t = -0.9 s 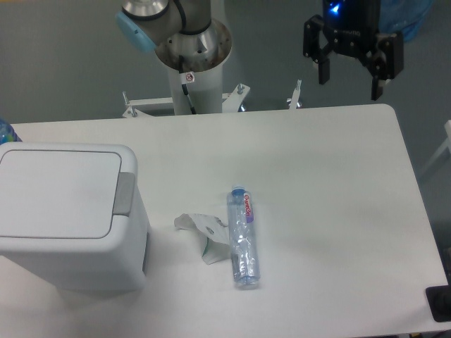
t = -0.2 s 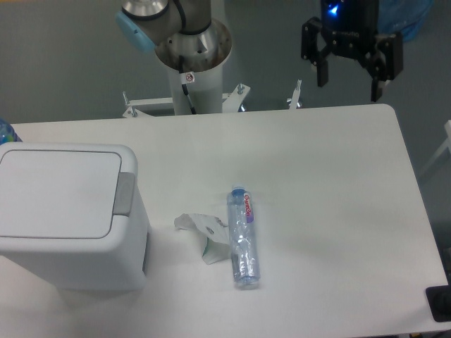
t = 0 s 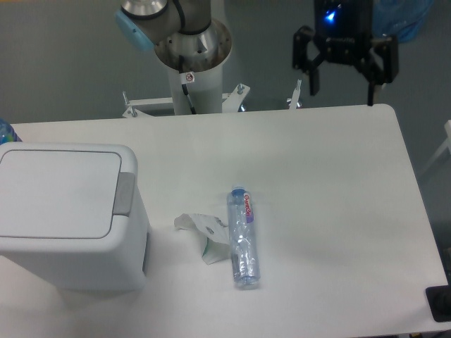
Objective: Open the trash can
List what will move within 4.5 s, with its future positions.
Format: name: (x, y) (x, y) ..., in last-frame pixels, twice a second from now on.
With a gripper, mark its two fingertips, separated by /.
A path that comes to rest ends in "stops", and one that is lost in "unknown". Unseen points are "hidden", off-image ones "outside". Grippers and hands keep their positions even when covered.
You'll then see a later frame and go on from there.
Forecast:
gripper: (377, 98)/(323, 89) (327, 136)/(271, 135) (253, 167)/(197, 167) (199, 192)/(143, 188) (190, 197)/(133, 194) (190, 200)/(135, 196) (188, 202)/(133, 198) stops

